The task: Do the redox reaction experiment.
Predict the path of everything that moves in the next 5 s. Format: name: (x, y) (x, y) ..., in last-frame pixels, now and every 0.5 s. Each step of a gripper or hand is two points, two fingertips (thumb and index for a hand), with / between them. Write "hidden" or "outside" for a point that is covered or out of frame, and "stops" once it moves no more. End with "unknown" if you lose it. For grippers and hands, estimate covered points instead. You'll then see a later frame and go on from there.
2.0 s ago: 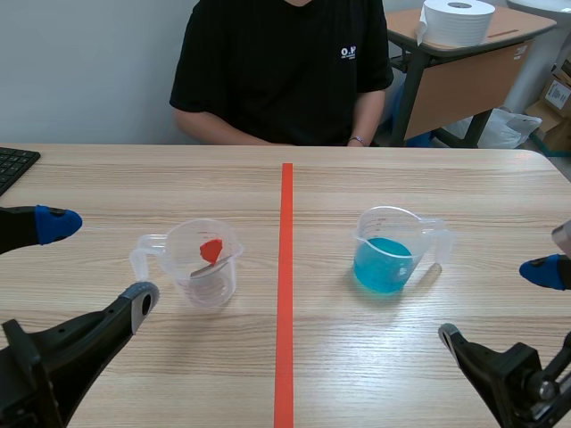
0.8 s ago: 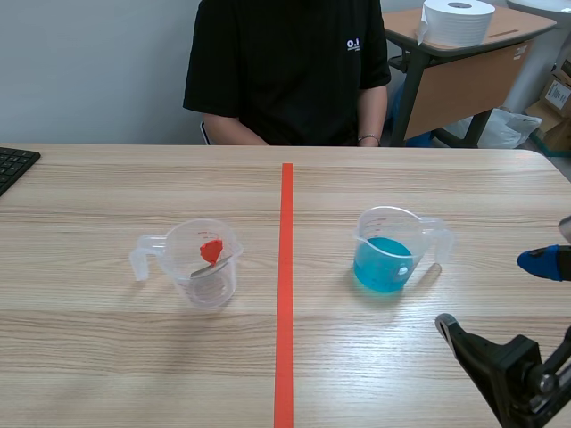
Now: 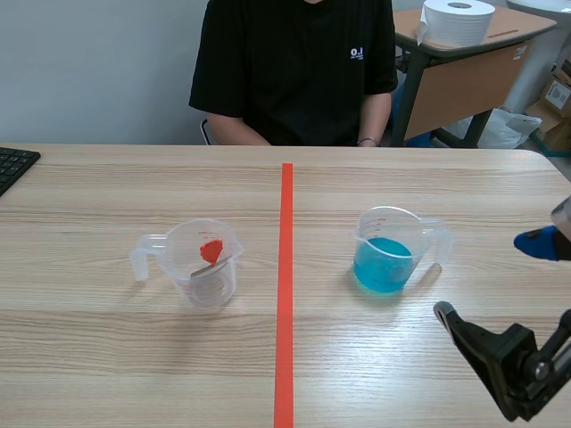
metal plate with red tab: (211, 267) (211, 267) (211, 267) (211, 267) (211, 267) (210, 262) (211, 242) (202, 201) (235, 132) (312, 137) (390, 142)
robot's right gripper: (443, 312)/(516, 250) (377, 271)/(434, 191) (285, 262)/(328, 175) (205, 286)/(235, 194) (201, 264)/(218, 208) (215, 238)/(216, 235) (218, 197)/(218, 195) (197, 136)/(198, 133) (232, 44)/(233, 42) (363, 8)/(364, 6) (430, 63)/(431, 61)

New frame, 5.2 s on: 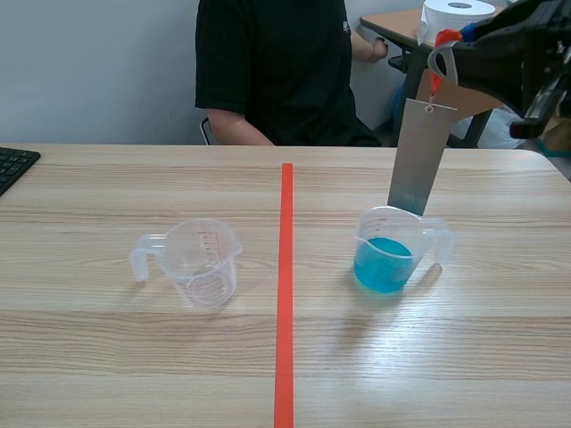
large white paper roll: (457, 22) (457, 22) (457, 22) (457, 22) (457, 22) (457, 22) (454, 14) (438, 28) (419, 48) (401, 68) (418, 111)
hand on the left: outside outside outside outside outside outside outside outside outside (407, 106)/(418, 115) (401, 53)/(411, 68)
hand on the right: (379, 40)/(386, 46) (396, 50)/(403, 54) (398, 51)/(404, 57) (399, 52)/(404, 58) (393, 59)/(393, 70) (448, 34)/(463, 21) (459, 9)/(473, 2) outside outside outside outside
robot's left gripper: outside outside outside outside (109, 222)/(109, 222) (253, 195)/(253, 195) (292, 194)/(292, 194) (344, 196)/(344, 196) (348, 198)/(348, 198) (359, 197)/(359, 197) (363, 196)/(363, 196)

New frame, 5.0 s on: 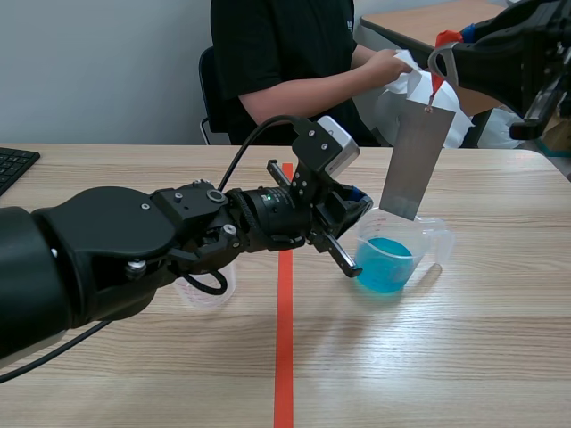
metal plate with red tab: (418, 146) (418, 146) (418, 146) (418, 146) (412, 176) (406, 205) (401, 228) (402, 226) (406, 217) (411, 209) (416, 188)
large white paper roll: (418, 111) (434, 87) (450, 62) (466, 37) (448, 34) (429, 30) (418, 25) (428, 19) (428, 17) stops
piece of white tissue: (407, 71) (407, 89) (408, 106) (409, 123) (403, 121) (398, 119) (391, 117) (381, 113) (384, 114) (386, 116) (360, 128)
hand on the left: (401, 53)/(411, 68) (409, 70)/(418, 83) (416, 87)/(424, 99) (423, 104)/(430, 114) (424, 94)/(429, 106) (425, 85)/(429, 97) (419, 74)/(422, 87) (393, 69)/(399, 80) (393, 92)/(399, 102) (393, 115)/(399, 124) (362, 133)/(371, 140)
hand on the right: outside outside outside outside outside outside outside (420, 20)/(429, 8) outside outside (367, 137)/(376, 144)
robot's left gripper: (363, 196)/(363, 196) (362, 195)/(362, 195) (325, 198)/(325, 198) (137, 255)/(137, 255) outside outside outside stops
robot's right gripper: (439, 62)/(440, 60) (439, 62)/(440, 60) (439, 62)/(440, 60) (439, 62)/(440, 60) (445, 83)/(446, 82) (425, 137)/(426, 136) (419, 169)/(420, 168) (419, 169)/(420, 168) (419, 169)/(420, 168) (428, 159)/(429, 158) (434, 118)/(435, 117)

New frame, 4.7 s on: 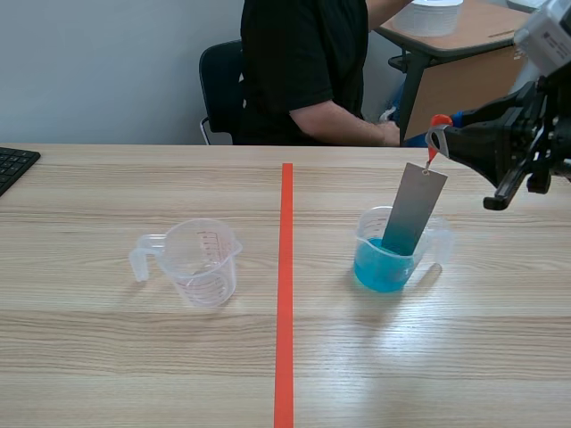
metal plate with red tab: (413, 205) (418, 176) (423, 148) (426, 128) stops
piece of white tissue: (387, 117) (352, 132) hidden hidden hidden hidden hidden hidden hidden hidden hidden
hand on the left: (393, 124)/(399, 133) (352, 136)/(362, 143) outside outside outside outside outside outside outside outside outside
robot's left gripper: outside outside outside outside outside (33, 301)/(33, 301) (163, 204)/(163, 204) (262, 204)/(262, 204) (306, 196)/(306, 196) (354, 199)/(354, 199) (364, 197)/(364, 197)
robot's right gripper: (433, 138)/(434, 137) (442, 101)/(444, 100) (450, 58)/(451, 57) (459, 33)/(460, 31) stops

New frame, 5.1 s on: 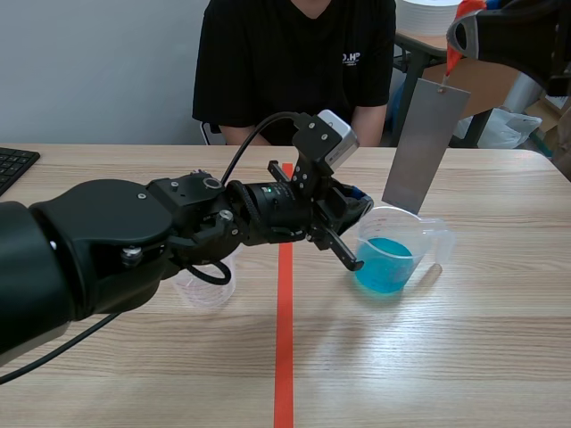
metal plate with red tab: (426, 129) (426, 129) (426, 130) (427, 130) (427, 131) (426, 145) (410, 169) (400, 210) (402, 226) stops
robot's left gripper: (364, 197)/(364, 197) (364, 197)/(364, 197) (348, 196)/(348, 196) (237, 187)/(237, 187) (16, 334)/(16, 334) outside outside stops
robot's right gripper: (458, 34)/(460, 33) (458, 34)/(460, 33) (458, 34)/(460, 33) (458, 35)/(460, 33) (459, 36)/(460, 35) (453, 54)/(454, 53) (433, 87)/(434, 86) (423, 143)/(424, 142) (418, 169)/(419, 168) stops

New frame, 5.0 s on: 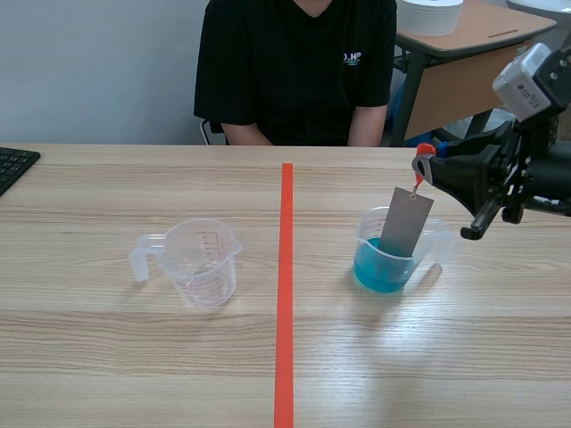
metal plate with red tab: (403, 225) (405, 225) (416, 198) (422, 167) (424, 137) (424, 124) stops
robot's left gripper: outside outside outside outside outside outside (6, 367)/(6, 367) (89, 213)/(89, 213) (234, 194)/(234, 194) (288, 177)/(288, 177) (343, 197)/(343, 197)
robot's right gripper: (418, 169)/(419, 168) (422, 165)/(423, 164) (428, 131)/(429, 130) (440, 89)/(441, 88) (452, 40)/(453, 39) (452, 23)/(453, 22) stops

